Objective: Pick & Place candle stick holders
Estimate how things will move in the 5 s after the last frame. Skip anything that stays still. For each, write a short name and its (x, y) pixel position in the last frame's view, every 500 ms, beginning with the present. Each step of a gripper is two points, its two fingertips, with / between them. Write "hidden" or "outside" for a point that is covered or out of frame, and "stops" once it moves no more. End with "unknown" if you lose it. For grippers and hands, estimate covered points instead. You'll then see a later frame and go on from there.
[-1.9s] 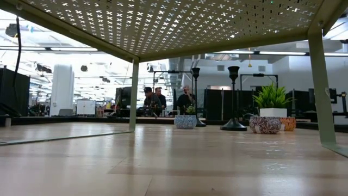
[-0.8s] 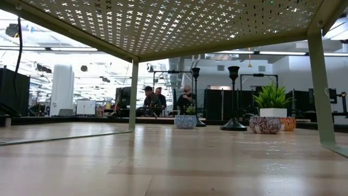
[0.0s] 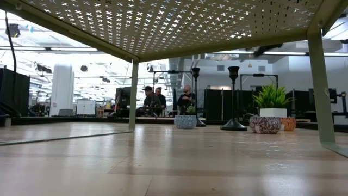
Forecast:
maroon and white patterned candle holder: (265, 125) (265, 125) (265, 125) (265, 125) (265, 125) (265, 125) (265, 125) (265, 125) (261, 105) (255, 72) hidden
right gripper: (253, 57)/(244, 54) (270, 87)/(261, 78) (268, 77)/(265, 73) (261, 92)/(260, 88) (254, 106)/(256, 102) (253, 117)/(255, 112) (255, 128)/(256, 122) (253, 133)/(254, 127) (248, 113)/(248, 109) (242, 80)/(243, 77) outside

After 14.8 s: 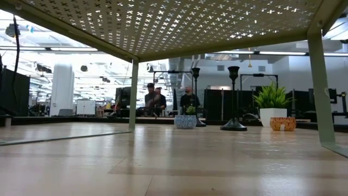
orange patterned candle holder: (283, 124) (283, 124) (283, 124) (283, 124) (283, 124) (279, 123) (266, 120) (250, 119) (230, 120) (214, 121) (214, 121)
right gripper: outside outside outside (289, 94)/(272, 86) (296, 113)/(270, 105) (288, 119)/(267, 115) (289, 126)/(272, 124) (281, 121)/(269, 119) (261, 99)/(251, 95) (242, 85)/(235, 79) (233, 101)/(227, 94)

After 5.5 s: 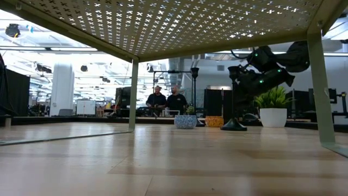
tall black candlestick holder: (195, 99) (195, 99) (195, 99) (195, 99) (195, 99) (194, 99) (194, 99) (194, 99) (194, 99) (194, 99) (177, 97)
right gripper: (235, 114)/(229, 108) (231, 114)/(225, 109) (222, 116)/(219, 111) (218, 117)/(216, 113) (215, 118)/(213, 114) (216, 118)/(215, 114) (221, 117)/(220, 113) (223, 115)/(223, 111) (216, 114)/(216, 111) (209, 123)/(210, 119) (210, 123)/(210, 120)

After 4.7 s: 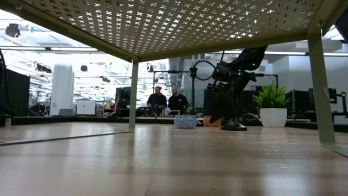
orange patterned candle holder: (212, 121) hidden (157, 120) stops
tall black candlestick holder: (194, 99) (166, 96) (174, 97) stops
right gripper: (210, 123)/(211, 119) (209, 122)/(210, 121) (229, 110)/(229, 108) outside outside outside outside outside outside outside outside
left gripper: outside outside outside outside (140, 91)/(143, 85) (140, 102)/(143, 95) (144, 113)/(147, 108) (147, 116)/(150, 112) (153, 117)/(154, 114) (156, 118)/(157, 115) (158, 118)/(159, 115)

